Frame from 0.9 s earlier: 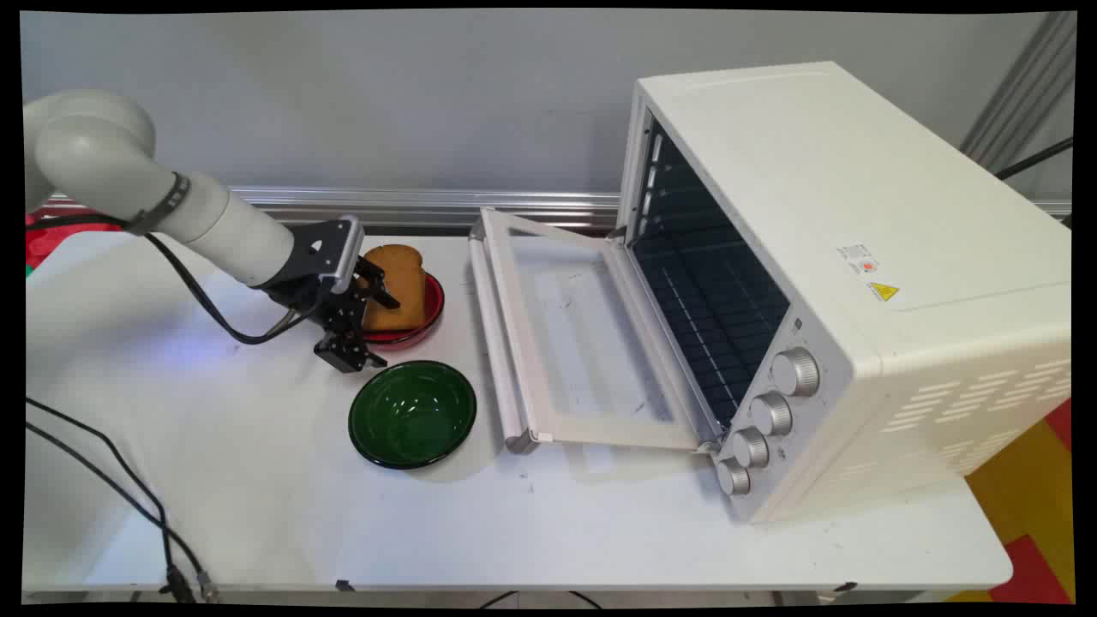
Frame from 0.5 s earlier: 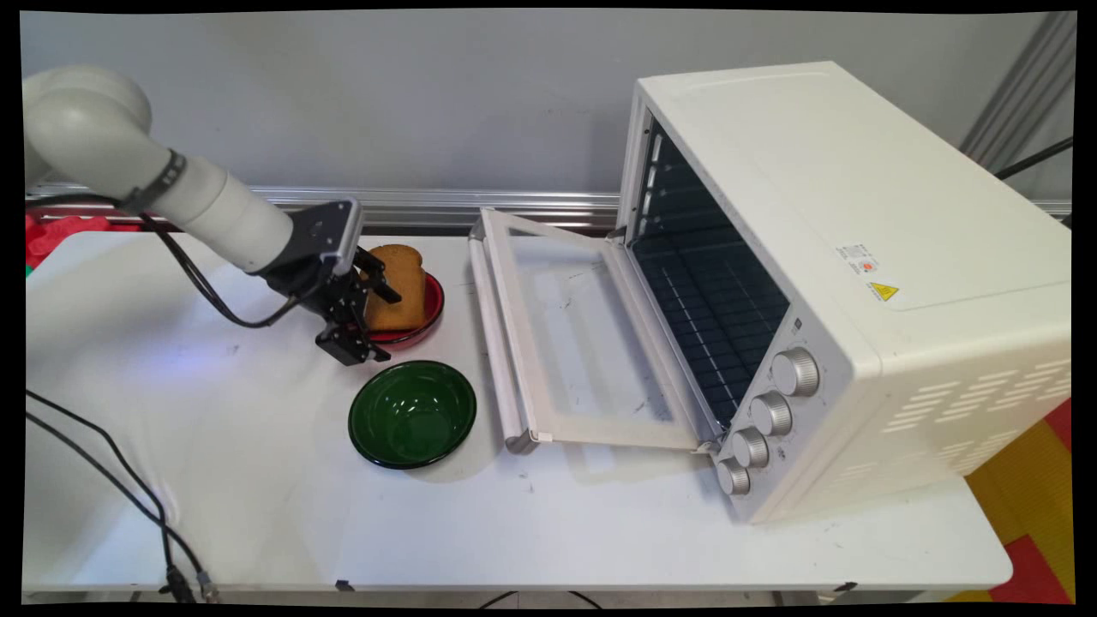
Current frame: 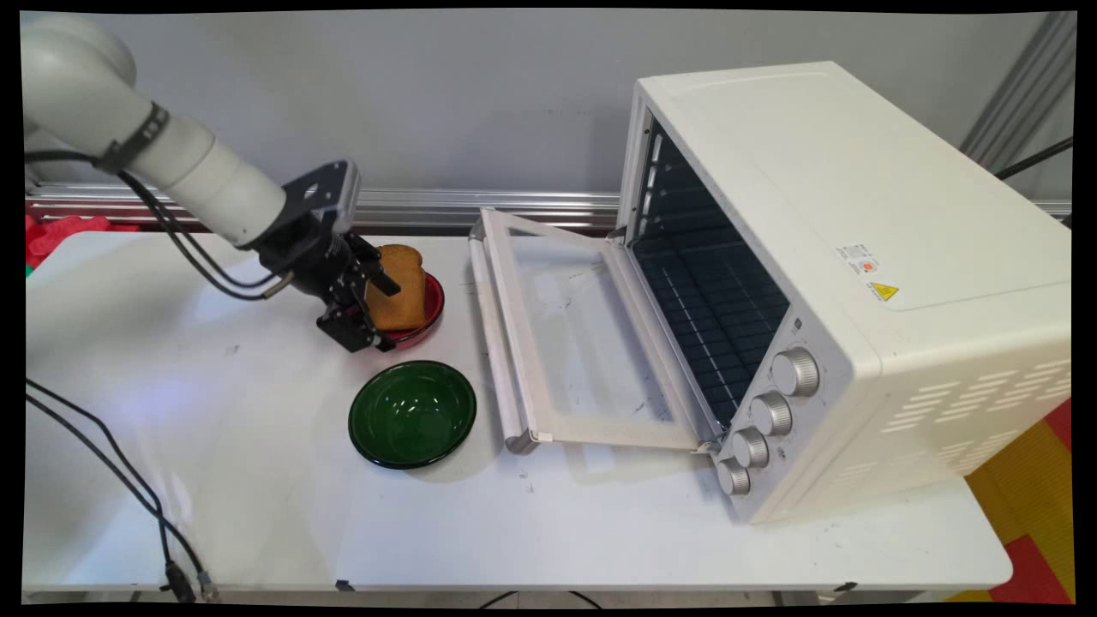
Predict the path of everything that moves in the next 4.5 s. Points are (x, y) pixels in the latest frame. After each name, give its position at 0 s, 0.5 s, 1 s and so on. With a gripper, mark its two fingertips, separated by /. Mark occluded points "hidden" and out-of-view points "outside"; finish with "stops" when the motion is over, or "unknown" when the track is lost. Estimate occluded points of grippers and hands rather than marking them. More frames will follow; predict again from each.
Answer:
white oven door with glass window: (579, 333) (579, 333) (579, 333) (579, 333) (579, 333) (579, 333) (579, 333) (581, 330) (592, 316) (610, 298)
black robot gripper: (391, 346)/(398, 290) (413, 332)/(409, 283) (418, 322)/(418, 297) (424, 319)/(427, 310) (442, 334)/(447, 327) (460, 345)/(465, 338) (476, 352)/(479, 344) (507, 346)/(510, 339) (524, 318)/(527, 311) (548, 281)/(550, 274)

